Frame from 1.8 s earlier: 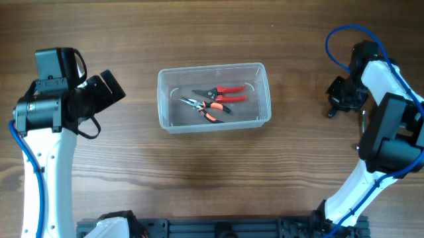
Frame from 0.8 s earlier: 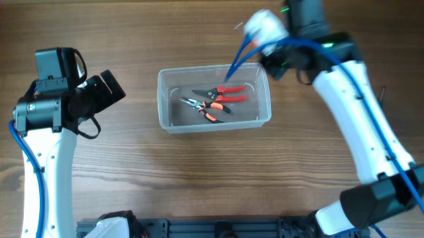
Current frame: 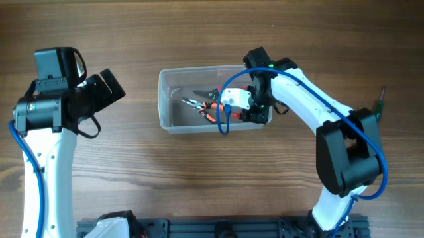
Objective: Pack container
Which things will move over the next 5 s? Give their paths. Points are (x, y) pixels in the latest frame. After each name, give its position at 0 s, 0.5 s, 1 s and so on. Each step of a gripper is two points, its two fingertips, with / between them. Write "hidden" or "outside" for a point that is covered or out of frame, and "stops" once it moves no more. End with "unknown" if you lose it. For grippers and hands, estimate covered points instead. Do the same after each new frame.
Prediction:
silver socket wrench: hidden hidden (363, 130) (363, 130) (363, 130) (363, 130) (363, 130) (363, 130) (362, 129) (355, 120) (348, 112)
robot's right gripper: (246, 121)/(246, 114) (236, 101)/(247, 85) (342, 66)/(381, 78) (378, 97)/(418, 122) (367, 121)/(401, 139) (352, 126)/(381, 139) (348, 126)/(374, 137) (356, 130)/(369, 134) (360, 132)/(365, 133) (362, 132)/(362, 132) (347, 113)/(348, 113)

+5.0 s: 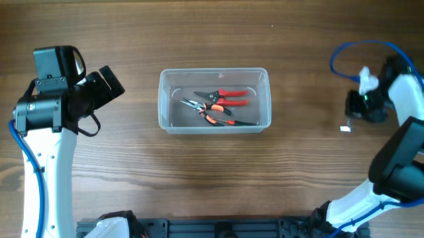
silver socket wrench: (348, 112) (295, 110) (242, 109) (199, 108) stops
robot's right gripper: (347, 113)/(348, 113) (281, 55)/(281, 55) (202, 89)/(202, 88) (203, 111)/(203, 111) (205, 119)/(208, 108) (275, 33)/(307, 25) (398, 64)/outside (375, 96)/(402, 114) (362, 107)/(388, 121) (367, 109)/(383, 118) (372, 112)/(378, 115)

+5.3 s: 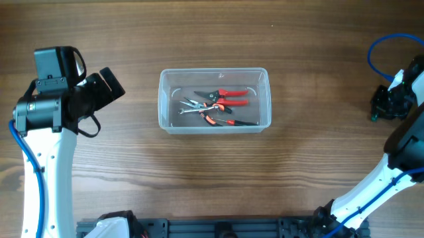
green-handled screwdriver: (378, 104) (353, 78) (327, 52) hidden (229, 108) (225, 114) stops
robot's left gripper: (84, 103)/(117, 83) (84, 103)/(117, 83) (84, 103)/(117, 83) (85, 106)/(117, 87) (85, 107)/(117, 87) (85, 108)/(118, 88) (76, 72)/(109, 54) (82, 53)/(122, 47) (85, 97)/(128, 92) (81, 123)/(121, 111) (82, 126)/(121, 114)
robot's right gripper: (373, 112)/(377, 115) (371, 111)/(375, 113) (313, 57)/(318, 55) (235, 94)/(236, 89) (235, 112)/(235, 108) (232, 116)/(237, 102) (288, 4)/outside (339, 5)/outside (334, 60)/(378, 51) (308, 108)/(346, 100) (306, 110)/(343, 102)

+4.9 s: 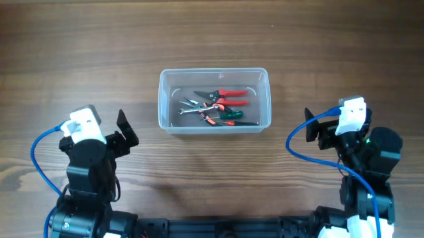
robot's left gripper: (82, 124)/(121, 112) (83, 128)/(122, 116) (83, 128)/(122, 116) (83, 128)/(122, 116) (83, 128)/(122, 116) (83, 128)/(122, 116) (83, 128)/(122, 116) (96, 139)/(135, 132) (102, 127)/(141, 127) (114, 130)/(147, 128) (126, 127)/(160, 134)
robot's right gripper: (307, 110)/(344, 101) (304, 116)/(339, 108) (295, 136)/(333, 122) (295, 127)/(335, 114) (300, 124)/(338, 119) stops

